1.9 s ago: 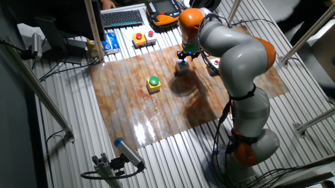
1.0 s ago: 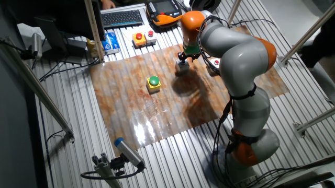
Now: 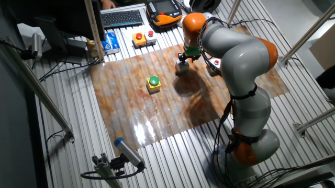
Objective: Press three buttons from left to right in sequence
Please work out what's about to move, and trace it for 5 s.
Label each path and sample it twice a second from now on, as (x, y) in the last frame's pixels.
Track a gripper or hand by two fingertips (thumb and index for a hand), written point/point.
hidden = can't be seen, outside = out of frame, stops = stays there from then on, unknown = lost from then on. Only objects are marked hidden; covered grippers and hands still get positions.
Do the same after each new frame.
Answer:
gripper: (183, 63)/(191, 62) (184, 59)/(192, 59) (183, 57)/(187, 57) (181, 58)/(181, 58) (174, 61)/(174, 61) (170, 64)/(170, 64) (170, 66)/(170, 66) (170, 66)/(170, 66) (169, 66)/(169, 66) (169, 66)/(169, 66) (166, 64)/(166, 64)

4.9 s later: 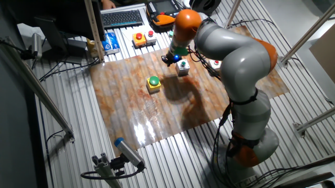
gripper: (167, 65)/(167, 65) (163, 63)/(164, 63) (160, 64)/(160, 64) (156, 68)/(156, 68) (155, 71)/(155, 71) (155, 73)/(155, 73) stops

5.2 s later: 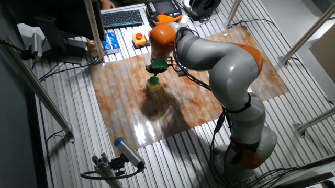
human hand: (115, 7)/(110, 8) (114, 7)/(109, 8) (114, 7)/(109, 8) (114, 7)/(109, 8) (114, 7)/(109, 8) (114, 7)/(109, 8) (114, 7)/(109, 8) (114, 7)/(109, 8) (114, 7)/(109, 8) (114, 6)/(111, 8) (121, 6)/(119, 10)
gripper: (155, 74)/(155, 74) (155, 76)/(155, 76) (155, 77)/(155, 77) (155, 77)/(155, 77) (154, 78)/(154, 78) (154, 79)/(154, 79) (155, 79)/(155, 79) (155, 76)/(155, 76) (157, 75)/(157, 75) (160, 74)/(160, 74) (162, 75)/(162, 75)

